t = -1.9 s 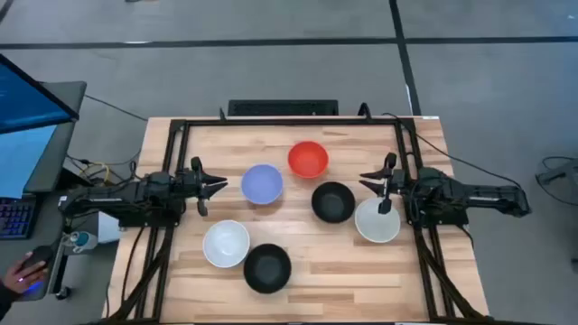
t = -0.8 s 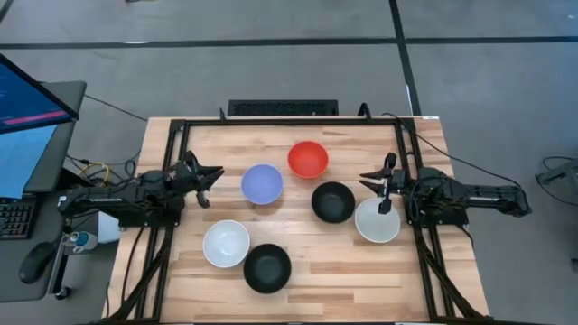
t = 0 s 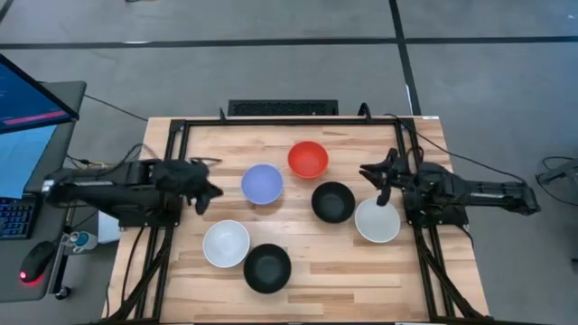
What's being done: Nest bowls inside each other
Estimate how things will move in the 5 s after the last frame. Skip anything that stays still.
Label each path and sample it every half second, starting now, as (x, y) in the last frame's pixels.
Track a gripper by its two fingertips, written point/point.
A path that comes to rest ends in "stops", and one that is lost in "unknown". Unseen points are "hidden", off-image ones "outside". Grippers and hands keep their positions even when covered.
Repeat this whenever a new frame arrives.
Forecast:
glossy white bowl: (226, 244) (224, 240) (223, 234) (223, 235) (224, 240) (222, 247) (221, 247) (221, 247) (221, 247) (231, 231) (252, 193)
robot's left gripper: (223, 192)/(224, 195) (217, 229)/(217, 232) (227, 211)/(228, 214) (227, 206)/(227, 210) (225, 210)/(225, 215) (227, 219)/(227, 224) (218, 225)/(218, 230) (220, 223)/(220, 228) (222, 226)/(222, 228) (230, 213)/(230, 213) (258, 166)/(258, 166)
robot's right gripper: (358, 172)/(359, 167) (339, 166)/(341, 160) (334, 158)/(337, 153) stops

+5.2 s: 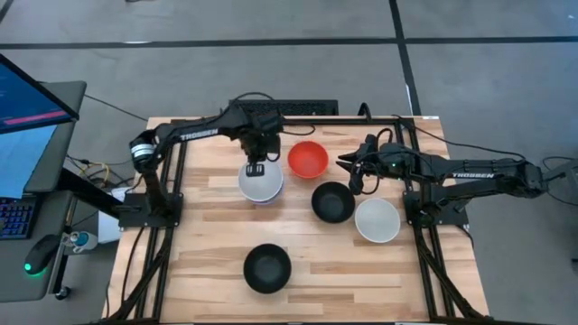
glossy white bowl: (260, 180) (261, 184) (262, 187) (264, 190) (260, 188) (267, 179) (274, 173) (278, 172) (279, 178) (292, 186) (293, 183)
lavender blue bowl: (262, 184) (262, 185) (262, 189) (264, 191) (261, 190) (268, 182) (275, 177) (279, 175) (280, 180) (292, 187) (293, 184)
robot's left gripper: (262, 162)/(262, 162) (265, 167)/(265, 167) (262, 169)/(262, 170) (261, 171)/(261, 175) (260, 170)/(260, 170) (263, 160)/(263, 164) (267, 180)/(267, 181) (272, 183)/(272, 183) (288, 188)/(288, 188) (302, 188)/(302, 188) (308, 175)/(308, 175)
robot's right gripper: (336, 162)/(338, 157) (336, 162)/(338, 157) (336, 162)/(338, 156) (336, 160)/(339, 154) (337, 158)/(339, 153) (343, 152)/(347, 149) stops

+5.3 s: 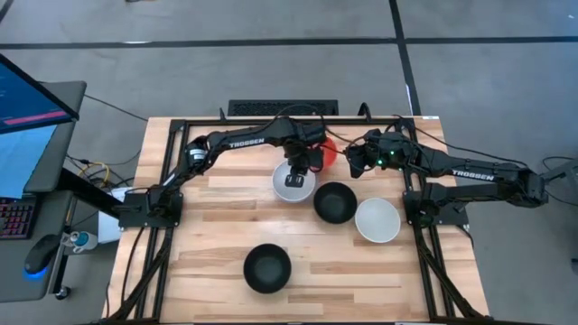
glossy white bowl: (294, 181) (294, 181) (294, 181) (293, 182) (289, 186) (286, 189) stops
lavender blue bowl: (294, 182) (294, 182) (294, 182) (293, 183) (289, 187) (286, 190) stops
robot's left gripper: (305, 175)/(305, 175) (317, 157)/(317, 157) (295, 160)/(295, 160) (296, 180)/(296, 180) (290, 198)/(290, 198) (281, 199)/(281, 199) (275, 187)/(275, 189) (266, 202)/(267, 206) (264, 226)/(264, 227) (258, 251)/(259, 255) (252, 253)/(254, 256)
robot's right gripper: (343, 151)/(346, 148) (350, 137)/(353, 134) (350, 146)/(354, 145) (340, 127)/(344, 126) (352, 122)/(356, 121) (346, 126)/(350, 124) (333, 146)/(340, 143) (328, 155)/(339, 150) (329, 152)/(333, 149) stops

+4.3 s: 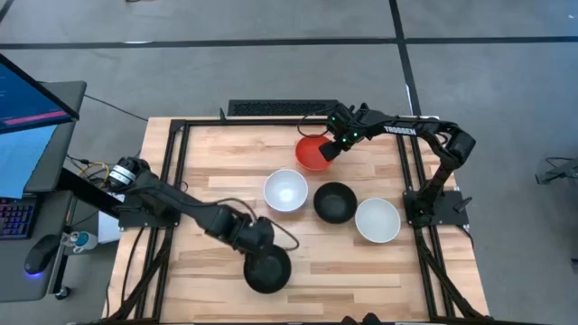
black bowl: (267, 268) (266, 268) (265, 267) (264, 266) (264, 266) (264, 266) (267, 271) (268, 272) (264, 261) (254, 243) (249, 234)
robot's left gripper: (261, 250)/(262, 252) (254, 254)/(256, 258) (256, 251)/(257, 252) (262, 244)/(262, 244) (249, 233)/(251, 240) (254, 236)/(259, 247) (258, 243)/(262, 252) (262, 247)/(263, 250) (261, 243)/(262, 243) (246, 222)/(246, 222) (241, 212)/(241, 212)

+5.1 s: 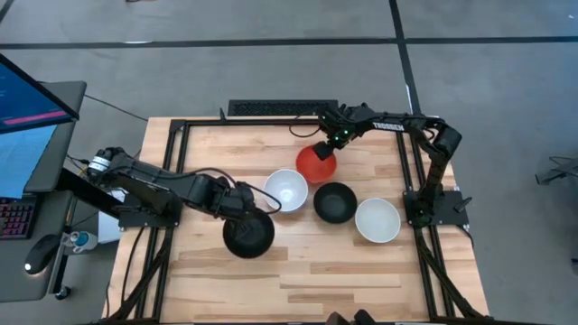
red bowl: (316, 163) (314, 162) (313, 135) (319, 128) (324, 123) (324, 123) (324, 125) (324, 125) (313, 139) (300, 157) (287, 190)
black bowl: (248, 233) (255, 227) (274, 190) (281, 191) (286, 192) (286, 193) (286, 194) (287, 198) stops
robot's left gripper: (242, 211)/(242, 211) (247, 206)/(247, 206) (265, 174)/(265, 174) (285, 170)/(285, 170) (282, 172)/(282, 172) (281, 175)/(281, 175) (280, 177)/(282, 180) (281, 177)/(284, 184) (279, 163)/(283, 172) (248, 154)/(254, 164) (229, 163)/(235, 172)
robot's right gripper: (321, 154)/(330, 148) (324, 153)/(325, 152) (324, 129)/(325, 128) (334, 115)/(334, 115) (335, 116)/(336, 115) (335, 116)/(336, 115) (335, 116)/(336, 115) (335, 117)/(336, 116) (330, 121)/(332, 120) (307, 141)/(309, 138) (293, 176)/(296, 173)

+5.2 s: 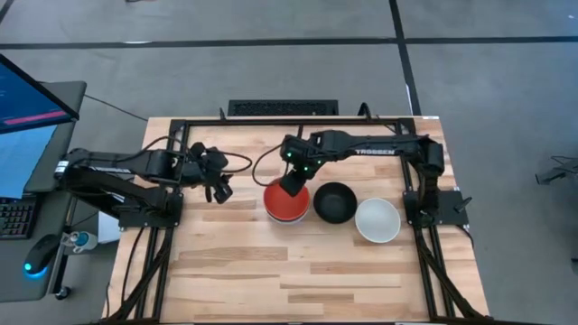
black bowl: (335, 202) (335, 202) (335, 202) (335, 202) (335, 202) (335, 202) (336, 205) (314, 180) (296, 192) (287, 196) (285, 198)
robot's right gripper: (292, 182)/(295, 179) (320, 160)/(323, 157) (342, 178)/(345, 175) (339, 189)/(341, 186) (341, 191)/(347, 182) (342, 195)/(348, 187) (347, 193)/(348, 192) (330, 166)/(330, 166) (305, 177)/(305, 176) (297, 176)/(298, 176) (295, 181)/(297, 178)

